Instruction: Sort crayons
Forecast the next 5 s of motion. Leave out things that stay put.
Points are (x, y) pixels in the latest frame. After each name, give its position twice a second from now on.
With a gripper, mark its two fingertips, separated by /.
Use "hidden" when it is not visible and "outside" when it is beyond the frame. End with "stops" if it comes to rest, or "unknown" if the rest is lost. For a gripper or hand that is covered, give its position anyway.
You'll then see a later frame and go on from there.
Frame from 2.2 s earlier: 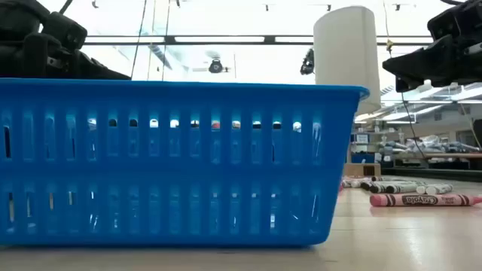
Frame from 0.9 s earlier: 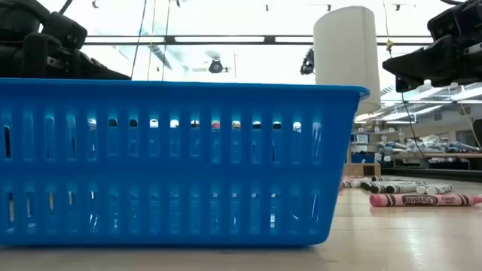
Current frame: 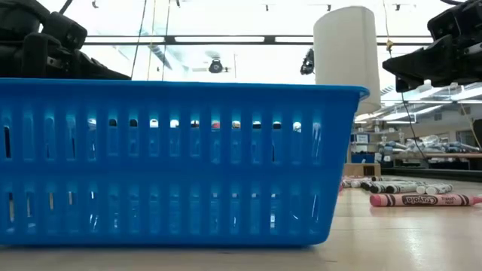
robot's left gripper: (129, 80)/(127, 80) (129, 80)/(127, 80) (129, 80)/(127, 80) (129, 80)/(127, 79) (131, 66)/(129, 64) (130, 42)/(129, 39) (127, 26)/(126, 23) (134, 34)/(132, 31) (144, 46)/(143, 43) (150, 59)/(148, 54) (152, 67)/(148, 55)
robot's right gripper: (387, 64)/(384, 65) (387, 63)/(384, 65) (387, 64)/(384, 65) (387, 63)/(384, 65) (386, 51)/(384, 52) (384, 25)/(382, 26) (387, 13)/(384, 17) (373, 32)/(371, 35) (350, 35)/(349, 38) (317, 56)/(317, 58) (307, 61)/(308, 66)

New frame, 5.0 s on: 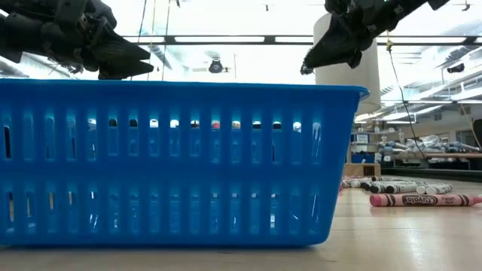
robot's right gripper: (307, 61)/(308, 66) (315, 69)/(316, 76) (314, 75)/(316, 81) (296, 71)/(298, 76) (312, 86)/(313, 89) (326, 92)/(327, 94) (330, 111)/(332, 113) (303, 151)/(309, 150) (304, 175)/(312, 172) (302, 182)/(306, 181) (303, 181)/(304, 181)

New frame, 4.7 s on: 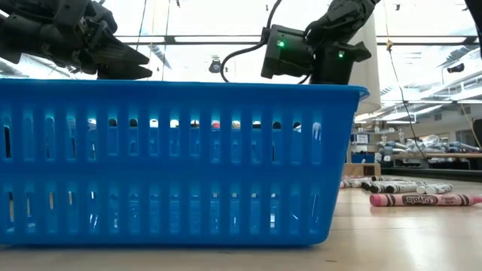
robot's right gripper: (302, 182)/(304, 182) (306, 174)/(307, 174) (304, 143)/(305, 143) (285, 107)/(285, 107) (226, 95)/(227, 96) (200, 129)/(199, 128) (212, 123)/(209, 120) (284, 114)/(284, 113) (319, 152)/(313, 151) (325, 176)/(316, 174) (331, 192)/(322, 189)

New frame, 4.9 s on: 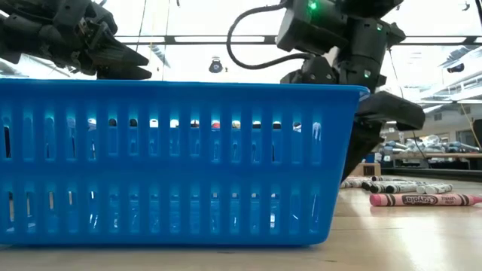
black crayon: (390, 188) (415, 189) (429, 190) stops
black crayon: (404, 188) (432, 191) (449, 192) stops
white crayon: (431, 189) (454, 191) (468, 193) stops
white crayon: (440, 190) (463, 193) (477, 194) stops
robot's right gripper: (329, 189)/(320, 186) (316, 187)/(313, 186) (288, 148)/(286, 148) (275, 122)/(273, 121) (226, 86)/(225, 85) (191, 71)/(192, 73) (200, 92)/(201, 94) (208, 103)/(209, 105) (219, 101)/(221, 104) (278, 125)/(279, 125) (322, 164)/(326, 163)

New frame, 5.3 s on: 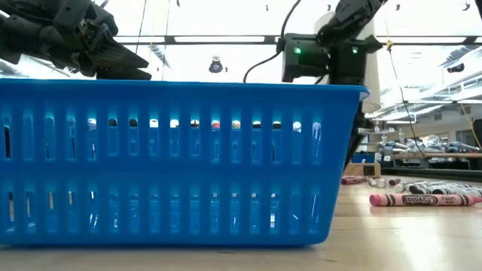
red crayon: hidden hidden hidden hidden hidden hidden (255, 67) (223, 36) (161, 54) (163, 174) (168, 202)
robot's right gripper: (335, 173)/(339, 172) (334, 183)/(339, 181) (336, 186)/(337, 186) (327, 165)/(327, 165) (319, 138)/(320, 139) (294, 116)/(295, 116) (277, 92)/(278, 93) (246, 52)/(246, 54) (214, 57)/(214, 61) (221, 123)/(223, 134) (369, 106)/(359, 110)

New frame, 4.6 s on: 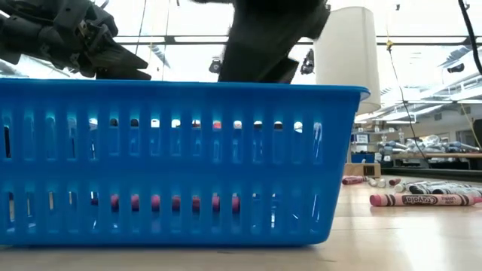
pink Crayola crayon: (427, 200) (427, 200) (422, 199) (410, 195) (403, 193) hidden (206, 88) hidden hidden hidden hidden
robot's right gripper: (228, 95)/(230, 109) (394, 135)/(382, 135) (437, 196)/(421, 191) (431, 213)/(428, 212) (353, 155)/(352, 154) (246, 86)/(245, 86) (215, 125)/(214, 124) (216, 133)/(213, 129) (214, 101)/(212, 97) (276, 88)/(275, 87) (349, 144)/(342, 142)

